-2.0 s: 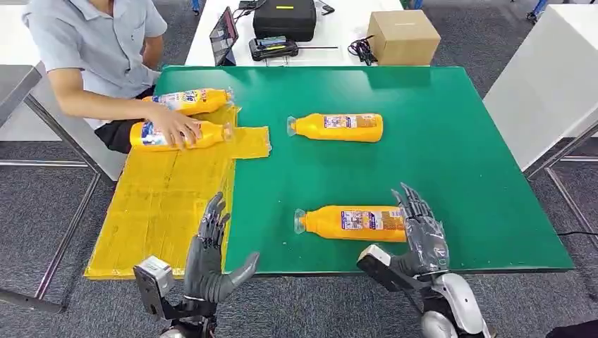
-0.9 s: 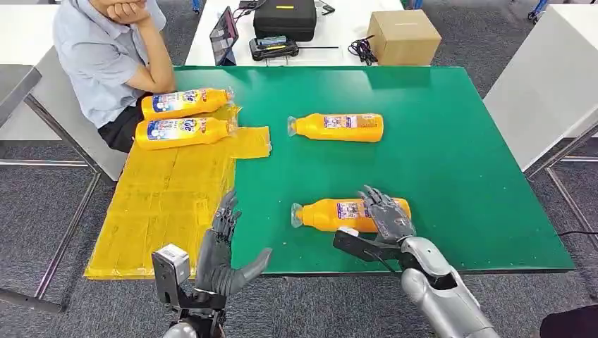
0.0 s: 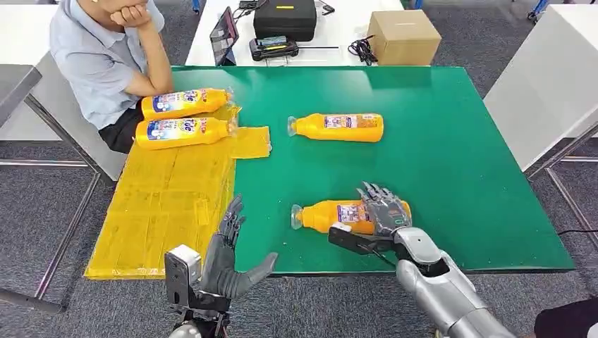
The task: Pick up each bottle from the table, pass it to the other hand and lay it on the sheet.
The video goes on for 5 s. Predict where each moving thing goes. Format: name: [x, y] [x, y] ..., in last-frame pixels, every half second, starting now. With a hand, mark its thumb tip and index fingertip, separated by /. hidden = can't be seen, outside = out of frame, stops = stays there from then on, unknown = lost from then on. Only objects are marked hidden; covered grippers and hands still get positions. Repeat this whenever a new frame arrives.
orange detergent bottle: [353, 217] [357, 212] [361, 207] [353, 206] [330, 204] [286, 193] [265, 199] [252, 213] stops
left robot hand: [275, 254]/[239, 197] [276, 255]/[242, 197] [277, 256]/[244, 198] [276, 253]/[241, 194] [275, 249]/[238, 192] [278, 250]/[251, 200] [279, 245]/[250, 199] [272, 236]/[239, 184] [267, 232]/[242, 183] [269, 231]/[241, 189] [274, 232]/[235, 193]
right robot hand: [354, 235]/[359, 190] [364, 230]/[370, 190] [374, 225]/[381, 191] [369, 230]/[375, 194] [347, 238]/[352, 195] [305, 232]/[315, 184] [285, 240]/[291, 188] [277, 253]/[277, 201] [271, 258]/[273, 206] [271, 260]/[272, 204] [275, 263]/[270, 200]
human hand on the left: [140, 8]/[145, 13] [141, 8]/[145, 13] [141, 8]/[145, 12] [139, 9]/[139, 14] [135, 9]/[130, 16] [133, 10]/[127, 16] stops
human hand on the right: [122, 11]/[113, 16] [123, 11]/[114, 15] [123, 11]/[115, 15] [120, 12]/[112, 15] [115, 12]/[107, 15] [113, 12]/[104, 14] stops

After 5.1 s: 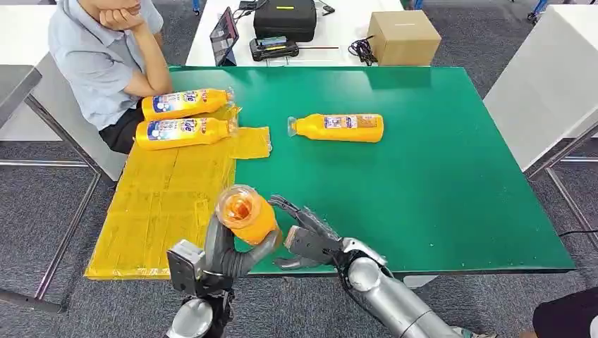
orange detergent bottle: [250, 217] [222, 209] [171, 216] [169, 221] [175, 217] [179, 209] stops
orange detergent bottle: [337, 127] [337, 127] [337, 127] [337, 127] [337, 127] [337, 127] [337, 127] [337, 127] [340, 128] [346, 167] [350, 208]
left robot hand: [276, 232]/[234, 193] [245, 224]/[217, 188] [198, 229]/[195, 190] [194, 237]/[198, 200] [199, 233]/[205, 190] [203, 227]/[210, 186] [207, 231]/[214, 188] [230, 237]/[234, 191] [252, 239]/[229, 187] [256, 244]/[211, 186] [252, 246]/[205, 186]
right robot hand: [276, 263]/[270, 199] [289, 267]/[292, 204] [294, 270]/[300, 205] [293, 268]/[299, 204] [293, 269]/[298, 204] [292, 268]/[297, 204] [292, 266]/[297, 203] [295, 268]/[300, 205] [302, 262]/[315, 203] [319, 248]/[346, 191] [331, 239]/[374, 181]
human hand on the left: [131, 9]/[124, 15] [131, 9]/[124, 15] [131, 9]/[124, 15] [132, 10]/[125, 16] [135, 14]/[129, 19] [139, 15]/[133, 21] [139, 13]/[132, 19] [161, 6]/[163, 11] [253, 71]/[259, 83] [307, 162]/[309, 177] [292, 193]/[293, 211]
human hand on the right: [109, 11]/[101, 14] [109, 11]/[101, 14] [109, 11]/[101, 14] [109, 12]/[101, 15] [113, 15]/[105, 18] [118, 17]/[109, 20] [117, 15]/[109, 18] [146, 7]/[140, 8] outside outside outside

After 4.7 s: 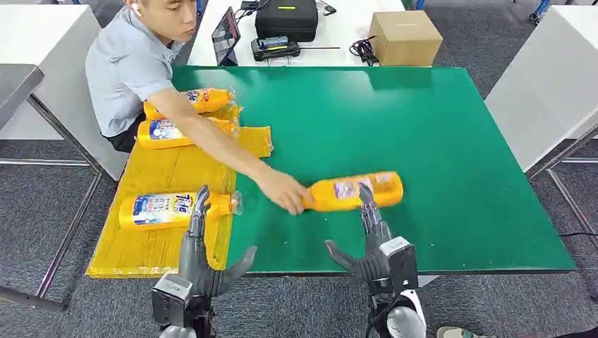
orange detergent bottle: [178, 209] [178, 209] [176, 179] [179, 159] stops
orange detergent bottle: [349, 192] [351, 218] [351, 223] [350, 222] [350, 218] [350, 220] [350, 220] [350, 219] [350, 217] stops
left robot hand: [254, 247]/[206, 189] [251, 244]/[203, 185] [257, 242]/[210, 182] [262, 244]/[218, 184] [266, 245]/[223, 184] [272, 249]/[231, 185] [279, 249]/[241, 185] [285, 249]/[249, 186] [285, 247]/[248, 185] [283, 249]/[246, 188] [282, 251]/[246, 189]
right robot hand: [327, 243]/[363, 185] [334, 237]/[381, 179] [342, 244]/[369, 186] [362, 237]/[377, 183] [370, 232]/[378, 181] [367, 237]/[369, 191] [354, 236]/[352, 193] [342, 233]/[338, 192] [342, 231]/[342, 191] [343, 229]/[343, 187] [346, 231]/[346, 187]
human hand on the left: [308, 191]/[309, 205] [280, 194]/[283, 214] [210, 170]/[212, 185] [198, 150]/[200, 162] outside [136, 7]/[133, 11] [135, 8]/[130, 13] stops

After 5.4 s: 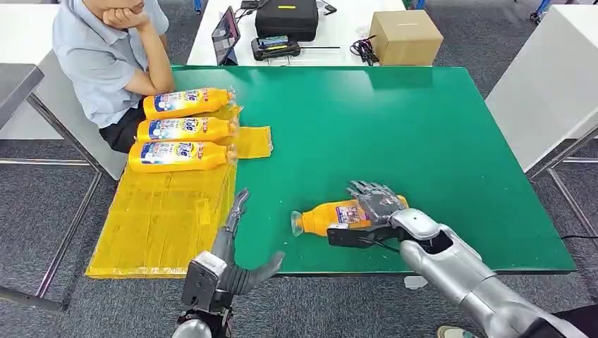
orange detergent bottle: [351, 216] [353, 217] [358, 221] [360, 220] [355, 214] [335, 206] [316, 200] [296, 200] [275, 204] [255, 211] [238, 215]
left robot hand: [282, 253]/[247, 190] [280, 259]/[246, 196] [278, 259]/[243, 197] [278, 258]/[244, 194] [276, 254]/[241, 191] [266, 248]/[231, 190] [257, 243]/[223, 190] [252, 243]/[224, 191] [250, 242]/[223, 194] [252, 237]/[223, 191] [251, 231]/[228, 177]
right robot hand: [349, 234]/[349, 190] [363, 238]/[361, 194] [378, 241]/[376, 199] [382, 240]/[380, 201] [377, 238]/[379, 199] [361, 236]/[362, 194] [344, 235]/[345, 189] [326, 235]/[325, 186] [309, 238]/[305, 188] [292, 244]/[286, 195] [277, 248]/[270, 198]

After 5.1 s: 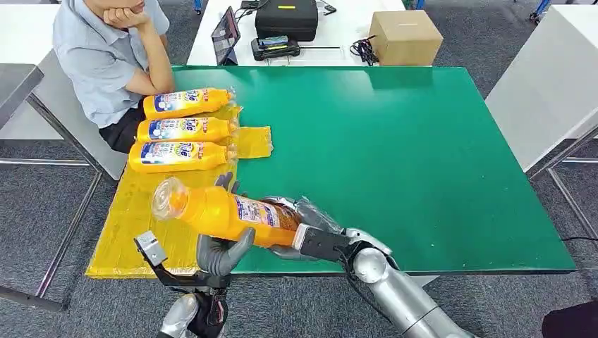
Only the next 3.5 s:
orange detergent bottle: [234, 216] [231, 217] [234, 217] [246, 215] [241, 215] [216, 219] [184, 227] [168, 236]
left robot hand: [251, 230]/[229, 174] [250, 228]/[230, 183] [256, 227]/[232, 189] [273, 227]/[237, 193] [262, 232]/[235, 195] [228, 242]/[224, 192] [202, 247]/[202, 202] [187, 253]/[192, 215]
right robot hand: [273, 249]/[266, 199] [268, 252]/[263, 201] [269, 258]/[262, 203] [278, 272]/[269, 207] [284, 272]/[282, 209] [298, 266]/[306, 203] [307, 253]/[327, 191] [313, 242]/[343, 180]
human hand on the left: [135, 9]/[129, 15] [135, 9]/[129, 14] [135, 8]/[129, 14] [136, 7]/[132, 12] [139, 3]/[142, 7] [137, 4]/[137, 9] [135, 5]/[130, 10] [135, 5]/[129, 10]

